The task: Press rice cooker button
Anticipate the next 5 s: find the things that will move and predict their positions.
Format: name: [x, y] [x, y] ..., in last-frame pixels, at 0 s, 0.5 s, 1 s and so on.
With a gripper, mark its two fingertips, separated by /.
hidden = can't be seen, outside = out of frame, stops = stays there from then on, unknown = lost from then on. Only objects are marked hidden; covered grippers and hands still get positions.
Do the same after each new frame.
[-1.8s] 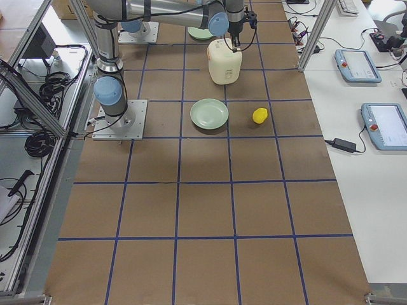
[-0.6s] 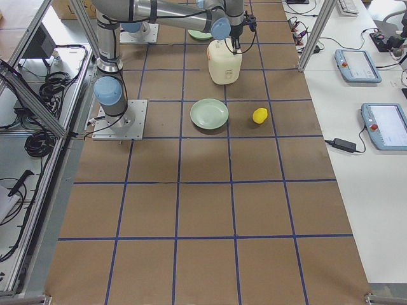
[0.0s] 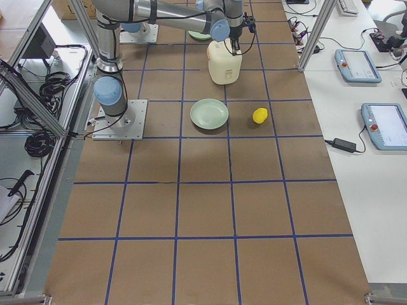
cream rice cooker: [225, 62] [225, 62] [225, 62] [225, 62] [225, 62] [225, 61] [225, 60] [225, 56] stops
black robot gripper: [234, 55]/[234, 54] [232, 55]/[232, 53] [230, 54]/[230, 52] [229, 54]/[229, 53] [229, 54]/[229, 53] [229, 53]/[229, 51] [231, 51]/[231, 49] [238, 49]/[238, 48] [244, 49]/[244, 48] [243, 52]/[243, 51] [240, 51]/[240, 50]

